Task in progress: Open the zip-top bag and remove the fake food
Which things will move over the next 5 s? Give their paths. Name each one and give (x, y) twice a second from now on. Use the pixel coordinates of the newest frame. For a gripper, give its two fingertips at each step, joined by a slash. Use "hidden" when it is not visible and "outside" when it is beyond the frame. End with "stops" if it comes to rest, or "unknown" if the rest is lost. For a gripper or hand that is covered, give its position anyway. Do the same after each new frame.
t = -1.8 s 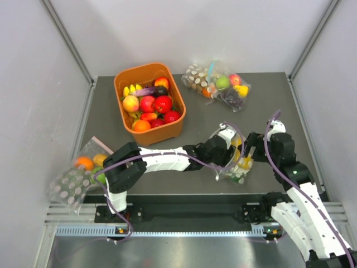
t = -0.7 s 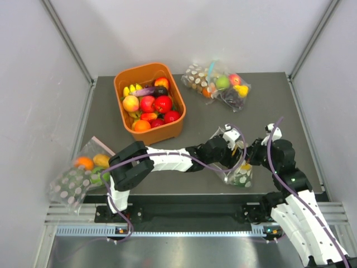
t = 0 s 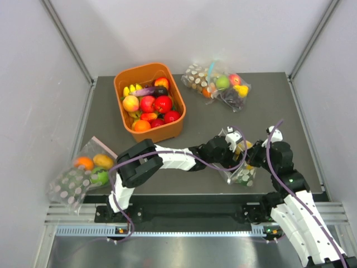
clear polka-dot zip-top bag: (237, 158) (241, 157) (243, 156) (242, 153) (241, 153) (235, 161) (234, 160) (236, 158) (234, 158) stops
yellow toy apple: (249, 162) (251, 163) (253, 163) hidden hidden (237, 161) (240, 163) (242, 161) (242, 160) (240, 160) (237, 160)
dark green toy lime: (246, 177) (251, 176) (255, 173) (256, 167) (254, 166) (250, 170) (249, 172) (248, 173) (246, 173) (244, 173) (242, 173)
yellow-orange toy citrus fruit: (245, 147) (249, 145) (250, 140) (245, 134) (243, 135) (229, 145) (229, 146) (231, 146) stops
robot's left gripper: (233, 156)/(245, 168) (241, 157)/(252, 168) (242, 155)/(253, 165) (244, 153)/(253, 163) (249, 157)/(250, 158) (233, 155)/(234, 156) (230, 154)/(238, 162) (227, 151)/(237, 158) stops
robot's right gripper: (241, 152)/(241, 152) (245, 151)/(245, 151) (241, 148)/(241, 148) (239, 145)/(239, 145) (239, 144)/(239, 144) (231, 149)/(231, 149) (232, 149)/(233, 149) (235, 145)/(249, 150) (236, 148)/(248, 155) (238, 145)/(252, 152) (240, 153)/(243, 155)

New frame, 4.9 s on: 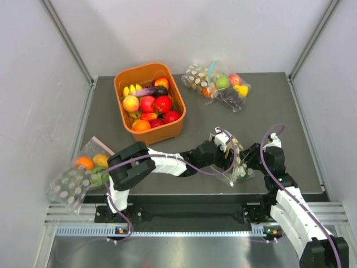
clear polka-dot zip-top bag: (232, 160) (233, 159) (232, 159) (231, 159) (229, 160) (228, 161) (228, 161) stops
yellow toy apple: (238, 160) (235, 160) (233, 161) (232, 161) (227, 159) (223, 154) (213, 140) (158, 81) (148, 77) (144, 78) (141, 80)
dark green toy lime: (242, 173) (241, 173) (240, 173) (239, 173) (236, 173) (232, 172) (230, 172) stops
yellow-orange toy citrus fruit: (231, 145) (233, 146) (233, 146) (232, 146) (230, 146) (228, 145) (224, 147) (223, 148) stops
robot's left gripper: (226, 153)/(236, 161) (229, 148)/(240, 157) (228, 148)/(240, 157) (226, 151)/(236, 159) (220, 149)/(230, 158) (216, 141)/(227, 150) (208, 130)/(220, 138) (146, 76)/(161, 76) (138, 69)/(151, 67) (138, 65)/(156, 63) (181, 103)/(200, 111)
robot's right gripper: (239, 153)/(244, 156) (242, 154)/(242, 154) (240, 156)/(240, 156) (240, 158)/(240, 158) stops

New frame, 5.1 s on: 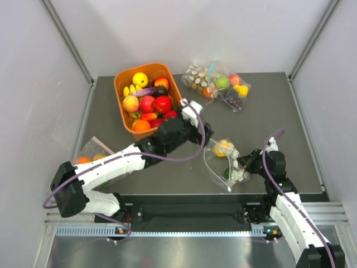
dark green toy lime: (230, 174) (230, 174) (229, 174) (229, 175) hidden hidden hidden hidden hidden (213, 157) (185, 132)
robot's left gripper: (196, 119)/(213, 131) (210, 152)/(223, 165) (215, 159)/(224, 168) (217, 167)/(225, 176) (218, 166)/(227, 175) (220, 166)/(228, 175) (223, 168)/(231, 177) (220, 170)/(231, 180) (216, 170)/(225, 180) (212, 158)/(223, 167) (183, 135)/(196, 141)
robot's right gripper: (237, 159)/(237, 159) (237, 159)/(237, 159) (237, 159)/(237, 159) (238, 153)/(249, 159) (240, 164)/(252, 170) (240, 170)/(245, 172) (241, 172)/(241, 172) stops

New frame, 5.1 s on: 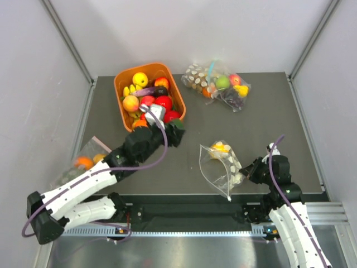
clear polka-dot zip-top bag: (222, 169) (222, 169) (222, 169) (222, 169) (221, 169) (223, 169) (222, 168) (219, 168) (218, 167) (218, 167) (215, 165)
dark green toy lime: (177, 125) hidden hidden hidden (150, 114) stops
yellow-orange toy citrus fruit: (219, 150) (219, 150) (219, 150) (219, 150) (219, 150) (219, 150) (221, 149) (221, 151) (221, 152) (220, 153) (216, 158)
robot's left gripper: (171, 125)/(185, 130) (148, 107)/(162, 108) (146, 114)/(161, 115) (141, 111)/(161, 113) (168, 115)/(187, 124) (202, 155)/(215, 167) (208, 164)/(219, 174) (208, 163)/(218, 171) (206, 163)/(217, 171) (206, 162)/(217, 170) (202, 158)/(215, 167)
robot's right gripper: (240, 170)/(240, 170) (240, 170)/(240, 170) (239, 171)/(239, 171) (239, 170)/(239, 170) (239, 170)/(239, 170) (239, 170)/(239, 170) (239, 170)/(239, 170) (236, 157)/(247, 162) (228, 145)/(238, 150) (218, 145)/(226, 148) (222, 148)/(222, 148)

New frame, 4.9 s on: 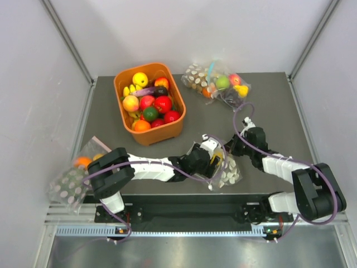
clear polka-dot zip-top bag: (215, 165) (214, 165) (217, 165) (218, 168) (219, 169) (217, 165) (216, 162) (220, 175) (221, 180) (224, 183) (224, 184)
yellow-orange toy citrus fruit: (216, 158) (216, 158) (219, 159) (215, 159) (207, 161) (199, 156) (190, 151) (192, 115) (161, 72) (155, 63) (154, 66)
robot's left gripper: (202, 159)/(215, 168) (207, 154)/(221, 163) (212, 157)/(225, 166) (208, 159)/(220, 168) (207, 164)/(218, 174) (204, 171)/(212, 183) (185, 151)/(196, 160) (185, 117)/(199, 124) (150, 70)/(166, 70) (144, 70)/(158, 68) (146, 70)/(163, 69)
robot's right gripper: (222, 147)/(222, 147) (223, 152)/(223, 152) (222, 152)/(222, 152) (224, 154)/(224, 154) (227, 151)/(227, 151) (231, 147)/(231, 147) (232, 146)/(232, 146) (233, 151)/(233, 151) (232, 152)/(232, 152) (234, 154)/(234, 154) (234, 155)/(234, 155)

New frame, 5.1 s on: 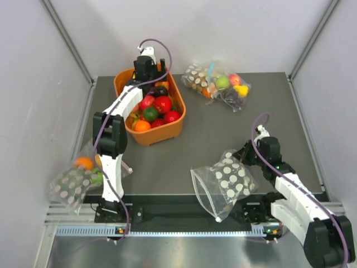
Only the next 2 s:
clear polka-dot zip-top bag: (224, 183) (223, 169) (223, 166) stops
robot's left gripper: (147, 75)/(164, 74) (139, 80)/(158, 79) (131, 96)/(150, 93) (116, 106)/(137, 103) (113, 111)/(135, 108)
robot's right gripper: (233, 154)/(233, 154) (226, 136)/(233, 138) (237, 123)/(255, 125) (259, 118)/(282, 122) (262, 118)/(285, 122)

